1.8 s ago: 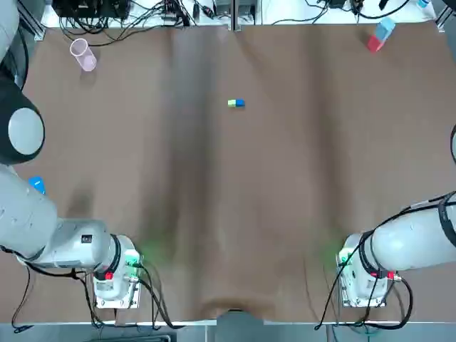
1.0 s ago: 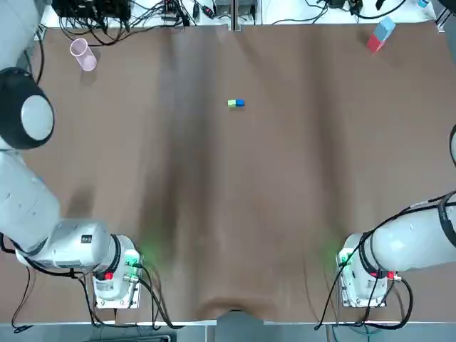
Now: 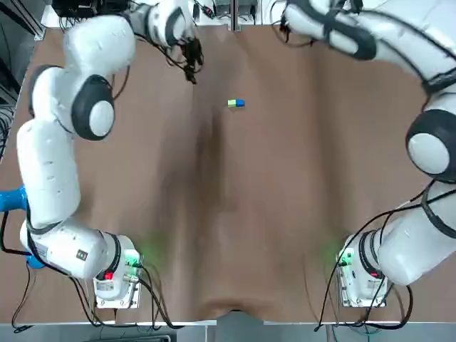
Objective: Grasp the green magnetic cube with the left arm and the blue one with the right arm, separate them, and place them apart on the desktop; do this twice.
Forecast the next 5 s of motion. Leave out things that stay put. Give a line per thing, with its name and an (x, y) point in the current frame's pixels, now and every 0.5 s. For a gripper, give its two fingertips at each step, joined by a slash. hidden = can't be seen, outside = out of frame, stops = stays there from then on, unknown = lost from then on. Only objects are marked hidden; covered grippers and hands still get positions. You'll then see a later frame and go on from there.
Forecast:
left gripper: (195, 84)/(202, 66) (216, 98)/(218, 80) (223, 105)/(226, 89) (226, 110)/(228, 94) (227, 111)/(229, 96) (229, 112)/(230, 97) (228, 109)/(229, 99) (229, 106)/(229, 100) (228, 106)/(229, 100) (224, 104)/(225, 98) (204, 93)/(206, 88)
right gripper: (311, 46)/(285, 40) (282, 82)/(265, 68) (268, 95)/(254, 78) (252, 105)/(244, 85) (246, 109)/(242, 91) (241, 113)/(239, 96) (239, 113)/(239, 98) (239, 109)/(239, 99) stops

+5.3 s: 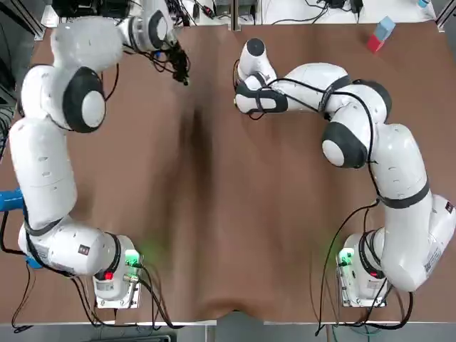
green magnetic cube: (187, 81) (200, 46) hidden (214, 51) (214, 51) (214, 51) (214, 51) hidden hidden hidden hidden
left gripper: (186, 85)/(189, 79) (199, 50)/(201, 43) (208, 44)/(209, 38) (212, 55)/(214, 48) (207, 65)/(208, 44) (207, 88)/(209, 67) (218, 106)/(220, 86) (228, 114)/(231, 95) (232, 109)/(233, 93) (234, 110)/(235, 95) (235, 107)/(236, 97)

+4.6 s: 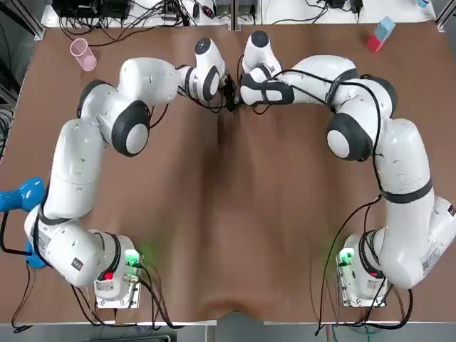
green magnetic cube: (236, 101) hidden hidden hidden hidden (194, 155) (193, 183) (193, 210) stops
left gripper: (234, 110)/(235, 95) (235, 106)/(236, 97) (234, 102)/(235, 96) (227, 98)/(228, 92) (212, 116)/(215, 111) (195, 151)/(199, 147) (188, 180)/(196, 173) (187, 187)/(197, 175) (199, 130)/(205, 114) (215, 98)/(218, 80) (232, 105)/(234, 87)
right gripper: (244, 104)/(243, 96) (244, 104)/(243, 96) (244, 104)/(243, 96) (244, 104)/(243, 96) (243, 105)/(243, 95) (242, 106)/(244, 92) (243, 106)/(244, 91) (245, 106)/(244, 90) (246, 106)/(245, 90) (252, 105)/(249, 87) (256, 103)/(252, 85)

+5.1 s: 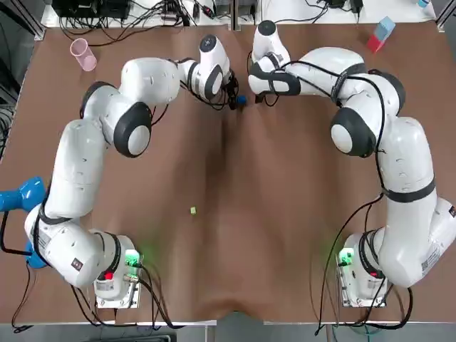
left gripper: (234, 109)/(237, 91) (237, 112)/(240, 94) (239, 111)/(241, 96) (239, 107)/(240, 97) (239, 105)/(239, 98) (239, 104)/(239, 97) (238, 103)/(239, 95) (238, 100)/(238, 93) stops
right gripper: (256, 103)/(252, 85) (256, 103)/(252, 85) (256, 103)/(252, 85) (254, 104)/(251, 86) (253, 105)/(250, 87) (252, 105)/(249, 87) (251, 106)/(248, 88) (245, 106)/(244, 89) (243, 101)/(242, 90) (244, 98)/(243, 91) (249, 95)/(248, 89)

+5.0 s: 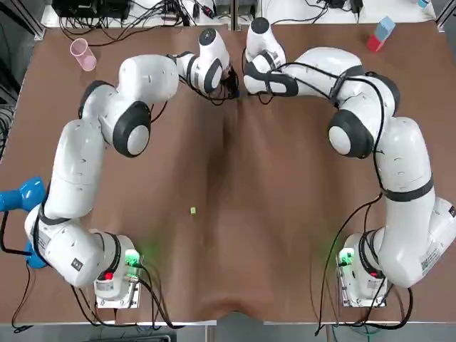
blue magnetic cube: hidden (234, 89) (237, 95) (244, 107) (251, 118) (259, 130) (259, 130) (259, 130) (260, 128) (261, 122) (269, 73)
blue magnetic cube: hidden (256, 105) (269, 137) (273, 155) (277, 172) (281, 190) stops
left gripper: (237, 97)/(237, 90) (233, 93)/(234, 86) (236, 99)/(237, 92) (236, 99)/(238, 88) (236, 98)/(239, 84) (236, 98)/(240, 80) (172, 36)/(179, 18) outside outside outside outside
right gripper: (249, 95)/(248, 89) (257, 110)/(255, 103) (270, 140)/(267, 133) (269, 142)/(267, 133) (267, 144)/(267, 132) (266, 146)/(266, 132) (257, 118)/(256, 102) (253, 120)/(252, 105) (257, 128)/(255, 116) (262, 125)/(259, 118) (270, 76)/(267, 69)

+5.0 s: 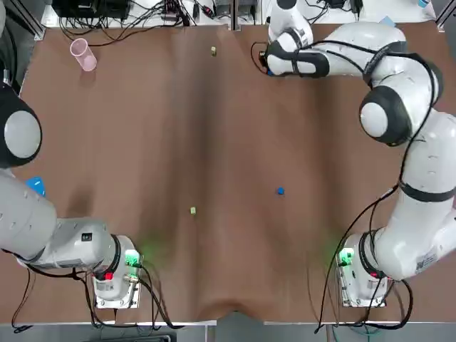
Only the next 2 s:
blue magnetic cube: (269, 73) hidden (275, 63) stops
right gripper: (270, 76)/(267, 69) (274, 66)/(272, 59) (276, 66)/(272, 54) (278, 43)/(272, 30) outside

